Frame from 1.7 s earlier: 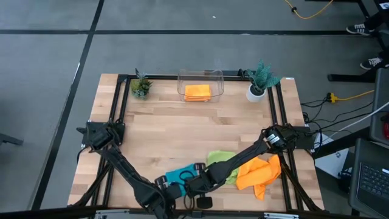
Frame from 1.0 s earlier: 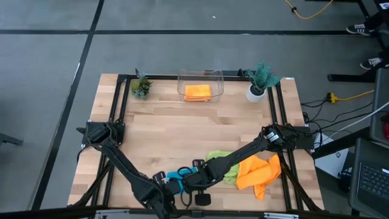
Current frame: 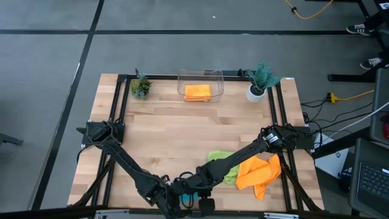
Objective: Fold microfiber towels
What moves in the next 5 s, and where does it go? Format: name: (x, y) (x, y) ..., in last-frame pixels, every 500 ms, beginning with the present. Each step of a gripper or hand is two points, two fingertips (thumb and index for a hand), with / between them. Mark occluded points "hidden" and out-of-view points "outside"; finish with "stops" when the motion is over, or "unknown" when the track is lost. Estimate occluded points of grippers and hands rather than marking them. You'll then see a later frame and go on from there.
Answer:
robot's left gripper: (176, 201)/(176, 201) (178, 189)/(178, 189) (180, 187)/(180, 187) (176, 184)/(178, 189) (175, 184)/(178, 191) (173, 189)/(175, 196) (162, 181)/(164, 189) (151, 178)/(152, 186) (145, 177)/(146, 186) (145, 176)/(145, 185) (148, 173)/(149, 182)
robot's right gripper: (203, 196)/(203, 195) (202, 185)/(202, 184) (202, 182)/(202, 180) (201, 184)/(202, 178) (202, 184)/(202, 178) (205, 182)/(205, 176) (191, 193)/(190, 187) (175, 198)/(175, 192) (177, 197)/(178, 190) (191, 181)/(193, 175) (194, 183)/(194, 178)

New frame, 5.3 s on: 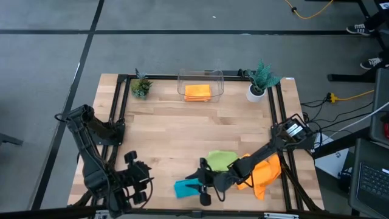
teal microfiber towel: (188, 187) (188, 187) (188, 187) (188, 187) (188, 187) (188, 187) (186, 179) (184, 168) (183, 163) (181, 158) (181, 159)
robot's left gripper: (151, 169)/(153, 178) (157, 163)/(160, 170) (158, 161)/(161, 169) (158, 161)/(161, 169) (158, 162)/(161, 169) (158, 161)/(161, 168) (159, 161)/(162, 168) (159, 161)/(162, 168) (159, 161)/(163, 169) (163, 168)/(166, 175) (166, 173)/(170, 180)
robot's right gripper: (185, 185)/(185, 179) (185, 191)/(184, 185) (184, 191)/(184, 185) (184, 189)/(184, 183) (182, 190)/(181, 184) (184, 192)/(182, 186) (188, 193)/(186, 187) (181, 171)/(181, 166) (179, 163)/(178, 158) (178, 152)/(178, 147) (170, 163)/(169, 157)

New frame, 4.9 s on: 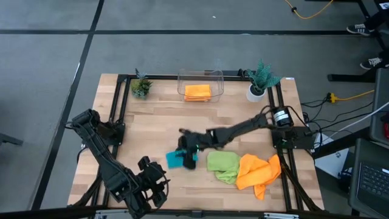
teal microfiber towel: (181, 159) (181, 159) (181, 159) (181, 159) (180, 161) (178, 165) stops
robot's left gripper: (166, 173)/(170, 180) (166, 173)/(170, 180) (166, 173)/(170, 180) (166, 174)/(170, 181) (166, 174)/(170, 181) (166, 174)/(170, 181) (169, 184)/(172, 191) (177, 213)/outside (171, 194)/(173, 202) (171, 181)/(173, 187) (171, 180)/(173, 186)
robot's right gripper: (175, 156)/(176, 151) (165, 163)/(165, 158) (164, 164)/(164, 159) (174, 149)/(175, 144) (192, 150)/(193, 145) (191, 182)/(192, 177) (187, 183)/(188, 178) (188, 184)/(190, 180) (186, 176)/(187, 172) (184, 162)/(186, 159) (183, 160)/(186, 157)

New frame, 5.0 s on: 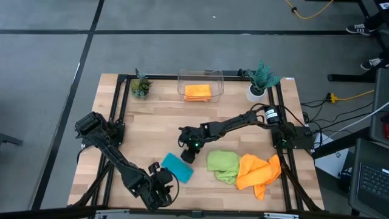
teal microfiber towel: (177, 168) (177, 168) (177, 168) (177, 168) (177, 168) (177, 168) (178, 167) (179, 164) (180, 162) (188, 137) (198, 107)
robot's left gripper: (171, 180)/(173, 186) (170, 179)/(173, 186) (169, 181)/(170, 187) (167, 177)/(169, 184) (172, 171)/(174, 177) (172, 171)/(174, 177) (172, 171)/(174, 177) (172, 171)/(174, 177) (167, 181)/(169, 186) (158, 195)/(160, 200) (160, 193)/(163, 198)
robot's right gripper: (183, 160)/(186, 157) (182, 159)/(186, 153) (179, 165)/(183, 161) (179, 168)/(183, 162) (180, 173)/(183, 167) (180, 176)/(184, 170) (180, 178)/(184, 173) (182, 175)/(182, 175) (182, 164)/(182, 163) (181, 148)/(181, 148) (194, 107)/(194, 107)

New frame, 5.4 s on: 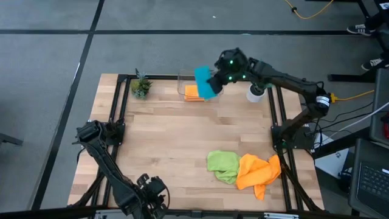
teal microfiber towel: (205, 83) (207, 79) (208, 75) (209, 71) (207, 69) (205, 68) (208, 73) (201, 87) (200, 93) (198, 92) (198, 91)
hand on the right: outside outside outside outside outside (241, 192)/(248, 181) (238, 198)/(244, 187) (223, 211)/(229, 203) (219, 215)/(226, 207) (217, 213)/(222, 205) (211, 208)/(215, 197)
robot's left gripper: (162, 190)/(165, 195) (165, 187)/(168, 192) (173, 177)/(176, 181) stops
robot's right gripper: (206, 82)/(207, 82) (211, 66)/(211, 66) (205, 60)/(205, 60) (210, 68)/(210, 68) (207, 67)/(207, 66) (208, 64)/(208, 64) (209, 71)/(209, 71) (202, 87)/(202, 87) (202, 95)/(202, 95) (198, 90)/(198, 89) (198, 92)/(198, 88)

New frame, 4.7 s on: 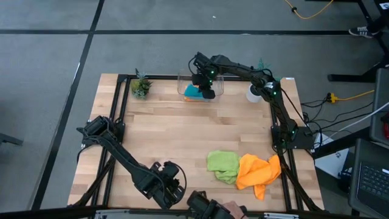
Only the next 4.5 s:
hand on the right: (216, 212)/(221, 204) (210, 208)/(213, 197) (209, 212)/(213, 204) (206, 216)/(211, 208) (207, 217)/(212, 209) outside outside outside outside outside
robot's left gripper: (175, 176)/(179, 180) (175, 176)/(179, 180) (175, 175)/(179, 179) (175, 175)/(179, 179) (175, 175)/(179, 179) (176, 174)/(179, 179) (184, 178)/(185, 183) (200, 172)/(199, 178) (207, 170)/(207, 175) (213, 165)/(213, 171)
robot's right gripper: (198, 92)/(198, 92) (199, 89)/(198, 83) (190, 89)/(190, 82) (190, 97)/(190, 90) (190, 93)/(190, 86) (203, 94)/(205, 87) (227, 106)/(231, 98) (243, 135)/(249, 129) (247, 144)/(253, 139) (247, 144)/(253, 139)

